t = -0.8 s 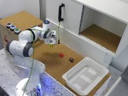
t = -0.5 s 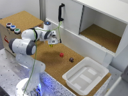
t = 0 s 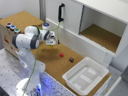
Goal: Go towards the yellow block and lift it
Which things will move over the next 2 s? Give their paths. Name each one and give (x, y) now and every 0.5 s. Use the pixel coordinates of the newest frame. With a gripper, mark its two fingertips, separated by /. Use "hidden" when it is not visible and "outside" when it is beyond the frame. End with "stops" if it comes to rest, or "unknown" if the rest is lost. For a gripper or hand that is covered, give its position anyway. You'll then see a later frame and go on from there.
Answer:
gripper: (52, 42)/(45, 43) (53, 41)/(47, 41) (55, 42)/(48, 42) (55, 43)/(49, 43) (53, 43)/(51, 43)

